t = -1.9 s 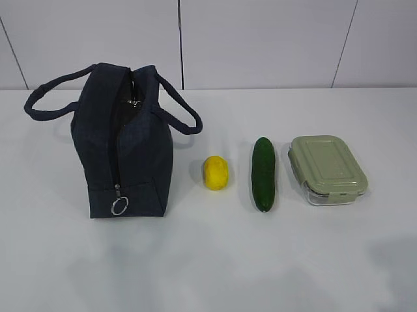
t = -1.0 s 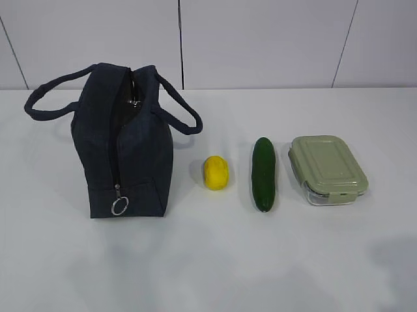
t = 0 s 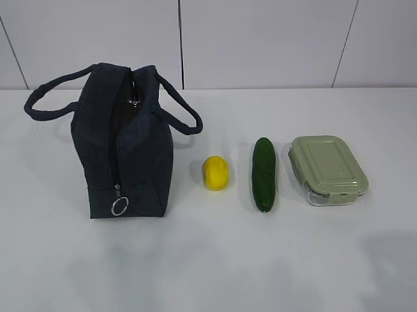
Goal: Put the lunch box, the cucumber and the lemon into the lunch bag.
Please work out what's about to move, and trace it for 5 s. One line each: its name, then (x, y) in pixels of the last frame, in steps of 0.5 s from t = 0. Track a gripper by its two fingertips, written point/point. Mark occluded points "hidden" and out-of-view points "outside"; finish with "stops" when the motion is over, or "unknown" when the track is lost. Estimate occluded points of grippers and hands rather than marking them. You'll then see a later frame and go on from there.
robot's right gripper: outside outside (331, 184)/(349, 186) (341, 123)/(351, 136) (385, 135)/(396, 146) (378, 154)/(389, 164) (360, 147)/(374, 162) (345, 160)/(359, 175) (332, 162)/(345, 175) stops

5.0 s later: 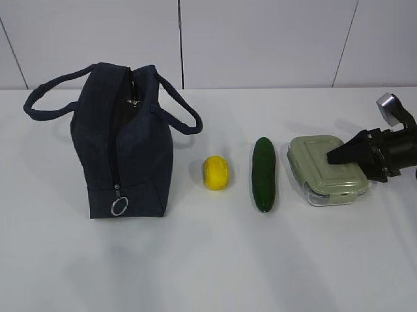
navy lunch bag: (122, 141) (122, 141) (122, 141) (122, 141) (122, 141) (122, 141) (120, 141) (110, 138) (101, 136) (91, 133) (87, 133)
green-lidded lunch box: (327, 170) (321, 171) (319, 172) (319, 172) (318, 173) (318, 173) (318, 173) (318, 173) (318, 173) (317, 172) (311, 164)
robot's left gripper: outside outside outside outside outside (18, 93)/(39, 89) (67, 102)/(86, 100) (72, 121)/(90, 121) (75, 122)/(77, 122) (62, 100)/(63, 100) (59, 101)/(61, 101)
robot's right gripper: (332, 162)/(343, 175) (333, 165)/(342, 175) (334, 165)/(341, 173) (334, 165)/(341, 173) (334, 165)/(341, 173) (333, 165)/(341, 173) (333, 165)/(341, 173) (333, 165)/(341, 174) (333, 165)/(341, 174) (333, 163)/(340, 172) (325, 156)/(332, 166)

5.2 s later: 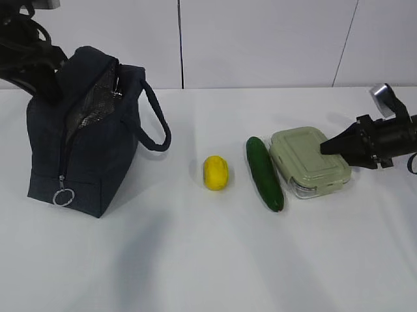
navy lunch bag: (86, 133) (89, 135) (93, 138) (97, 141) (103, 143) (107, 144) (102, 139) (101, 138) (114, 148) (131, 159) (141, 166)
green-lidded lunch box: (309, 162) (311, 127) (273, 109) (225, 95) (195, 87) (183, 93) (185, 112) (180, 127) (162, 135) (157, 149) (155, 161)
robot's left gripper: (57, 102)/(58, 102) (62, 103)/(64, 103) (60, 106)/(62, 107) (73, 110)/(75, 110) (83, 111)/(84, 111) (100, 110)/(101, 111) (105, 99)/(107, 100) (116, 97)/(117, 97) (136, 110)/(137, 110) (157, 112)/(158, 112) (171, 116)/(172, 115)
robot's right gripper: (325, 151)/(333, 160) (330, 115)/(338, 125) (285, 97)/(292, 106) (240, 81)/(248, 92) (208, 67)/(216, 79) (201, 73)/(210, 84) (202, 97)/(210, 107) (198, 109)/(207, 119) (170, 111)/(179, 121) (158, 117)/(167, 125) (151, 142)/(161, 148)

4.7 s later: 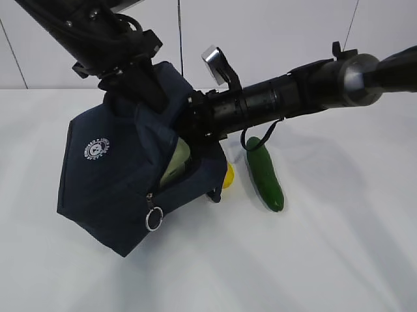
navy lunch bag: (137, 162) (143, 167) (146, 169) (148, 169) (149, 170) (149, 173) (149, 178) (147, 178) (145, 178) (145, 179) (142, 181)
green-lidded lunch box: (155, 154) (155, 165) (156, 171) (158, 173) (159, 175) (159, 179) (160, 185) (154, 188) (151, 188) (150, 190) (150, 192)
robot's left gripper: (163, 110)/(164, 110) (175, 114)/(176, 114) (179, 117)/(181, 116) (180, 115)/(181, 115) (180, 115)/(181, 115) (179, 117)/(180, 117) (180, 129)/(181, 128) (180, 131)/(181, 131) (179, 134)/(180, 133) (178, 136)/(179, 136) (174, 140)/(175, 140)
robot's right gripper: (153, 129)/(163, 136) (152, 143)/(161, 148) (155, 158)/(165, 161) (157, 163)/(167, 165) (159, 166)/(170, 168) (161, 169)/(172, 171) (164, 175)/(175, 175) (163, 178)/(176, 179) (191, 147)/(204, 149) (228, 125)/(244, 127) (248, 146)/(267, 142)

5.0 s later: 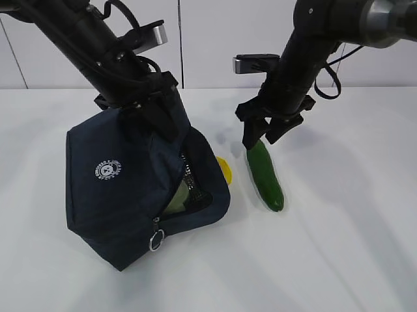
navy lunch bag: (142, 181) (141, 181) (140, 181) (139, 181) (139, 179) (140, 176) (141, 173) (141, 172) (141, 171) (139, 172) (135, 174)
green-lidded lunch box: (150, 192) (149, 192) (149, 192) (148, 192) (147, 190) (148, 187) (148, 184) stops
green cucumber: (265, 174) (267, 175) (258, 164) (244, 134) (226, 129) (206, 142) (186, 155) (181, 161) hidden hidden hidden
robot's left gripper: (174, 140)/(175, 140) (173, 141)/(174, 141) (172, 143)/(173, 143) (171, 145)/(172, 145) (172, 138)/(173, 138) (173, 130)/(174, 130) (173, 128)/(174, 128) (174, 125)/(175, 125) (174, 125)/(175, 125) (172, 126)/(173, 126) (161, 133)/(163, 133)
robot's right gripper: (247, 146)/(267, 142) (250, 168)/(270, 163) (249, 171)/(265, 167) (222, 135)/(235, 139) (205, 127)/(217, 134) (178, 135)/(190, 143) (160, 136)/(171, 144) (155, 136)/(166, 146) (155, 139)/(170, 152) (167, 129)/(182, 143) (207, 139)/(225, 143)

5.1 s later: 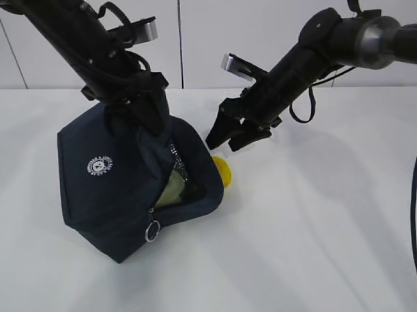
navy lunch bag: (135, 174) (126, 174) (124, 174) (124, 174) (124, 174) (124, 174) (123, 174) (123, 162) (124, 158) stops
green-lidded lunch box: (146, 183) (138, 184) (136, 184) (136, 184) (136, 184) (136, 184) (135, 184) (134, 174) (134, 171) stops
yellow lemon: (219, 172) (218, 173) (218, 174) (218, 174) (218, 174) (218, 174) (216, 128) (184, 109) (163, 133) (154, 138) (157, 140)
robot's left gripper: (159, 133)/(160, 133) (145, 134)/(146, 134) (142, 136)/(143, 136) (143, 135)/(144, 136) (143, 136)/(144, 136) (145, 136)/(146, 136) (144, 138)/(145, 138) (142, 117)/(143, 117) (146, 114)/(147, 114) stops
robot's right gripper: (210, 144)/(229, 147) (210, 165)/(231, 162) (207, 169)/(228, 166) (205, 169)/(225, 166) (207, 174)/(226, 171) (210, 174)/(225, 172) (211, 127)/(225, 126) (179, 106)/(192, 110) (152, 127)/(165, 130) (146, 133)/(164, 139) (159, 132)/(178, 137)

